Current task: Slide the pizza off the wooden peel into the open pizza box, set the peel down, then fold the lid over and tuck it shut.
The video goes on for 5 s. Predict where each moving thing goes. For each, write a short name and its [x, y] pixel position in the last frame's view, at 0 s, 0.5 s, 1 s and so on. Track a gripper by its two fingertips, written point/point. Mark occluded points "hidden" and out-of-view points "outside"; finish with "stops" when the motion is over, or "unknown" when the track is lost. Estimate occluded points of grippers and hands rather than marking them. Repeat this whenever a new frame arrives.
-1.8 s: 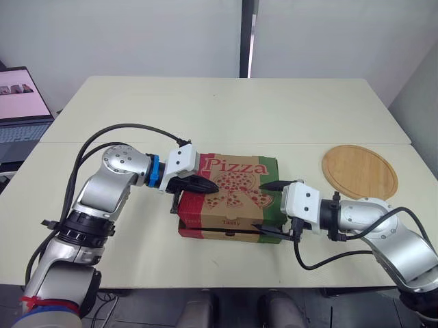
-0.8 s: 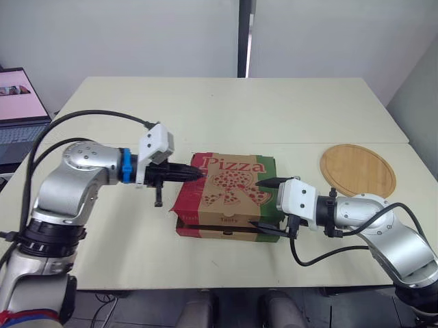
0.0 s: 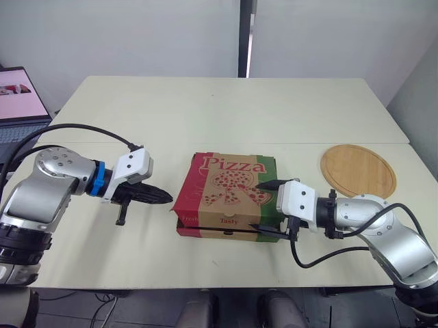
left gripper: [173, 198]/[172, 201] [181, 199]/[181, 202] [187, 202]/[186, 206] [195, 196]/[194, 199] [209, 185]/[209, 188] [226, 198]/[225, 201] [231, 201]/[230, 203] [233, 199]/[231, 202] [230, 197]/[229, 200] stops
right gripper: [255, 187]/[248, 224] [254, 187]/[248, 225] [254, 191]/[249, 229] [254, 191]/[249, 229] [252, 189]/[247, 227] [254, 183]/[247, 220] [277, 188]/[271, 221] [291, 207]/[289, 219] [290, 204]/[291, 208] [293, 200]/[292, 208] [265, 203]/[261, 235]

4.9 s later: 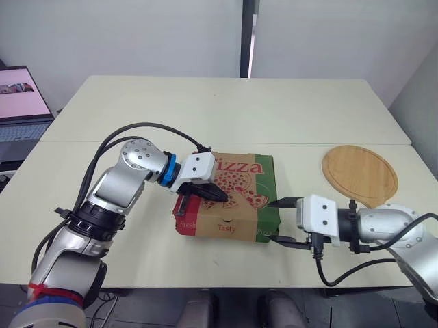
left gripper: [229, 197]/[227, 200] [228, 197]/[227, 200] [228, 197]/[227, 199] [227, 196]/[227, 198] [227, 194]/[227, 197] [229, 195]/[228, 197] [232, 200]/[231, 202] [230, 199]/[229, 202] [219, 194]/[219, 196] [218, 194]/[217, 197] [216, 195]/[215, 198]
right gripper: [267, 204]/[264, 236] [255, 197]/[253, 230] [256, 193]/[253, 229] [256, 189]/[252, 227] [256, 182]/[250, 219] [257, 180]/[251, 218] [257, 184]/[251, 221] [246, 184]/[239, 215] [227, 196]/[227, 198] [226, 193]/[226, 196] [224, 190]/[224, 193]

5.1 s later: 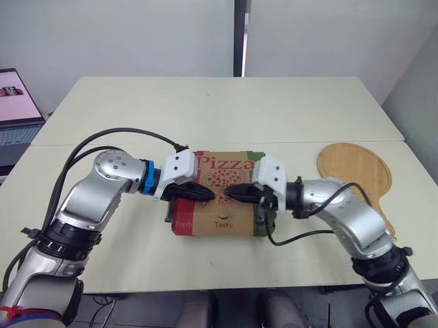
left gripper: [216, 195]/[215, 198] [218, 194]/[217, 197] [220, 193]/[220, 196] [223, 194]/[223, 196] [228, 198]/[227, 200] [232, 201]/[231, 204] [232, 203]/[230, 206] [228, 204]/[227, 207] [204, 197]/[203, 200] [169, 184]/[168, 187] [158, 199]/[157, 202]
right gripper: [224, 190]/[224, 193] [231, 185]/[228, 201] [237, 179]/[233, 209] [252, 177]/[245, 214] [276, 180]/[269, 216] [294, 188]/[287, 216] [278, 204]/[277, 213] [279, 204]/[279, 207] [262, 202]/[262, 204] [226, 202]/[226, 204] [216, 204]/[216, 206]

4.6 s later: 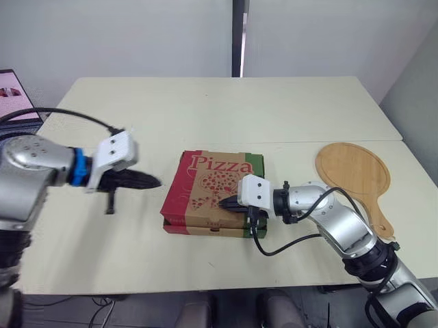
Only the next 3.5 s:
red and green cardboard pizza box: [218, 193] [221, 193] [226, 192] [231, 192] stops
left gripper: [162, 182]/[161, 184] [157, 204]/[156, 206] [169, 202]/[169, 205] [182, 201]/[181, 204] [181, 208]/[180, 211] [174, 209]/[173, 212] [153, 200]/[153, 202] [129, 191]/[129, 193]
right gripper: [218, 202]/[218, 204] [216, 204]/[216, 207] [215, 204]/[215, 206] [214, 203]/[214, 206] [214, 204]/[214, 207] [214, 209]/[214, 212] [243, 202]/[243, 205] [280, 189]/[280, 192]

